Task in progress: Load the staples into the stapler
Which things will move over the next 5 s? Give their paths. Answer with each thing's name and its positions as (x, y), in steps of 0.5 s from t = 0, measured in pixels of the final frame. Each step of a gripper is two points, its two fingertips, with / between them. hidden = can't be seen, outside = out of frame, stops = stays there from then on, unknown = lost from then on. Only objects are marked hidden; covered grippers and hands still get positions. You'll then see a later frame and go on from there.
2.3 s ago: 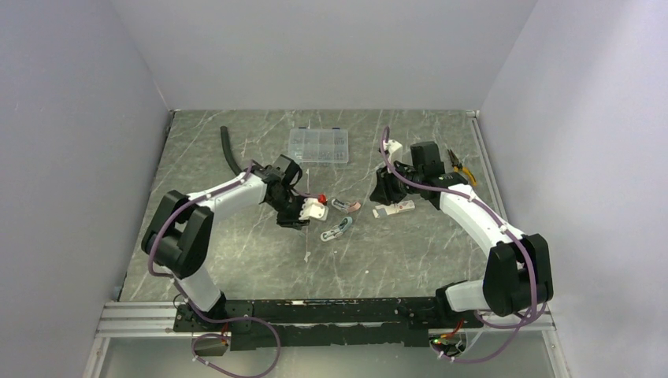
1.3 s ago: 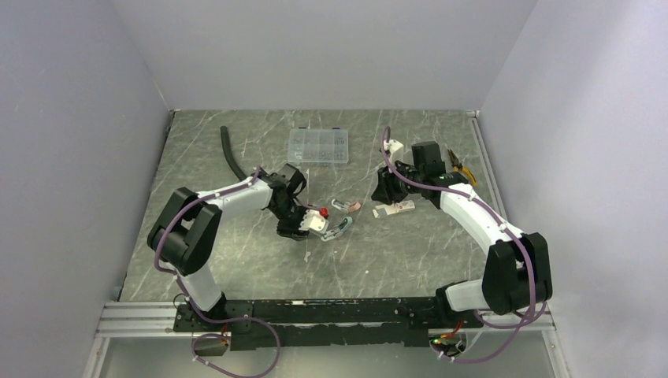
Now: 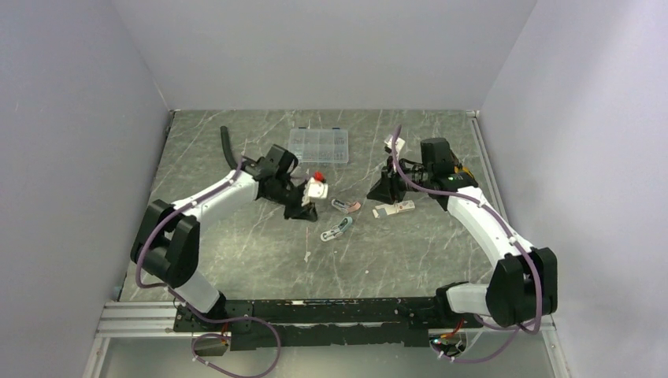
robot's left gripper: (316, 217)/(316, 220) (342, 200)/(341, 202) (350, 213)/(349, 214) (351, 214)/(350, 215) stops
robot's right gripper: (367, 195)/(370, 191) (358, 205)/(358, 199) (355, 215)/(354, 210) (354, 217)/(354, 213) (353, 220)/(352, 214) stops

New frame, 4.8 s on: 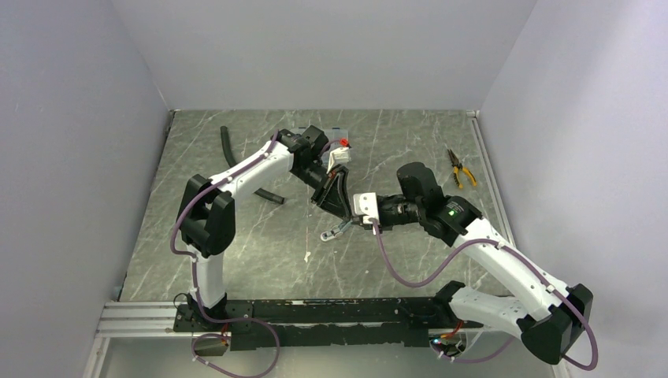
robot's left gripper: (352, 218)/(351, 219) (352, 218)/(349, 220) (350, 206)/(344, 214) (325, 174)/(326, 188) (333, 163)/(336, 181) (341, 161)/(343, 179) (349, 171)/(349, 185) (350, 167)/(350, 180) stops
robot's right gripper: (351, 223)/(350, 218) (350, 220)/(350, 219) (350, 220)/(350, 220) (352, 205)/(352, 204) (350, 178)/(350, 178) (355, 172)/(355, 172) stops

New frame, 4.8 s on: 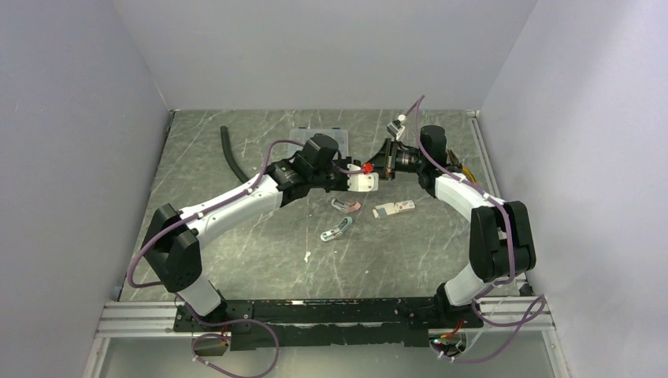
robot's left gripper: (353, 171)/(353, 178) (352, 171)/(352, 180) (351, 172)/(351, 178) (351, 173)/(351, 177) (349, 182)/(348, 185) (319, 201)/(319, 204) stops
robot's right gripper: (356, 172)/(356, 172) (356, 172)/(356, 172) (356, 172)/(356, 172) (356, 172)/(356, 172) (364, 170)/(365, 172) (371, 183)/(376, 183) (356, 205)/(365, 203) (352, 212)/(362, 211) (350, 205)/(357, 204) (353, 198)/(359, 197) (350, 203)/(361, 203)

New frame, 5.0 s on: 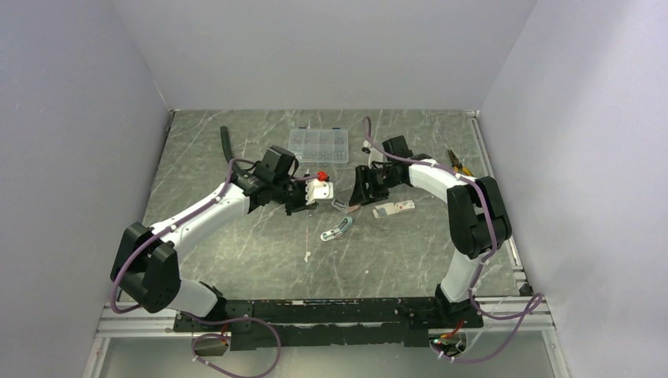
small pink stapler: (345, 206) (345, 206) (343, 206) (342, 207) (340, 208) (329, 213) (317, 218) (306, 224) (299, 229) stops
robot's left gripper: (316, 205)/(316, 208) (316, 206)/(316, 209) (316, 206)/(316, 209) (316, 206)/(316, 209) (312, 217)/(312, 220) (302, 222)/(302, 224) (289, 222)/(289, 225) (284, 230)/(284, 232) stops
robot's right gripper: (350, 204)/(361, 203) (349, 205)/(357, 205) (349, 207)/(355, 207) (352, 201)/(357, 200) (351, 201)/(356, 200) (340, 207)/(345, 205) (325, 212)/(330, 210) (315, 218)/(319, 215) (307, 222)/(311, 219) stops

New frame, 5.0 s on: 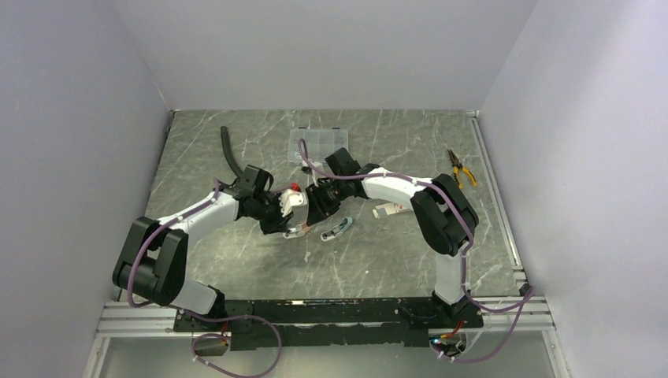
small pink stapler: (299, 230) (299, 230) (299, 230) (299, 230) (299, 229) (304, 222) (308, 215) (308, 215) hidden hidden hidden
robot's left gripper: (287, 227)/(287, 230) (289, 230)/(289, 234) (289, 229)/(290, 233) (287, 232)/(288, 236) (287, 233)/(288, 237) (283, 225)/(285, 230) (277, 219)/(279, 225) (250, 200)/(259, 210) (237, 189)/(251, 200) stops
robot's right gripper: (308, 224)/(311, 221) (308, 223)/(311, 220) (308, 223)/(312, 221) (308, 223)/(312, 221) (308, 223)/(312, 221) (314, 217)/(318, 215) (316, 210)/(324, 204) (310, 215)/(315, 207) (307, 246)/(311, 239) (303, 245)/(306, 240) (303, 245)/(305, 242)

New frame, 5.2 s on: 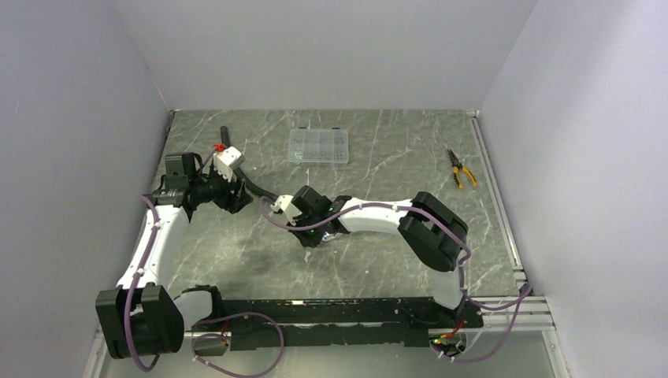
robot's left gripper: (239, 187)/(252, 198) (238, 186)/(252, 198) (239, 183)/(254, 196) (266, 182)/(275, 197) (311, 169)/(314, 183) (336, 164)/(335, 175) (339, 159)/(338, 167) (339, 162)/(338, 165) (339, 162)/(338, 165) (338, 170)/(338, 170) (331, 182)/(331, 182)
robot's right gripper: (303, 245)/(304, 243) (304, 244)/(305, 243) (305, 237)/(305, 237) (316, 199)/(316, 199) (324, 166)/(324, 166) (334, 157)/(334, 157) (334, 157)/(334, 157) (335, 156)/(335, 156) (335, 156)/(335, 156) (338, 161)/(339, 158) (340, 166)/(341, 163)

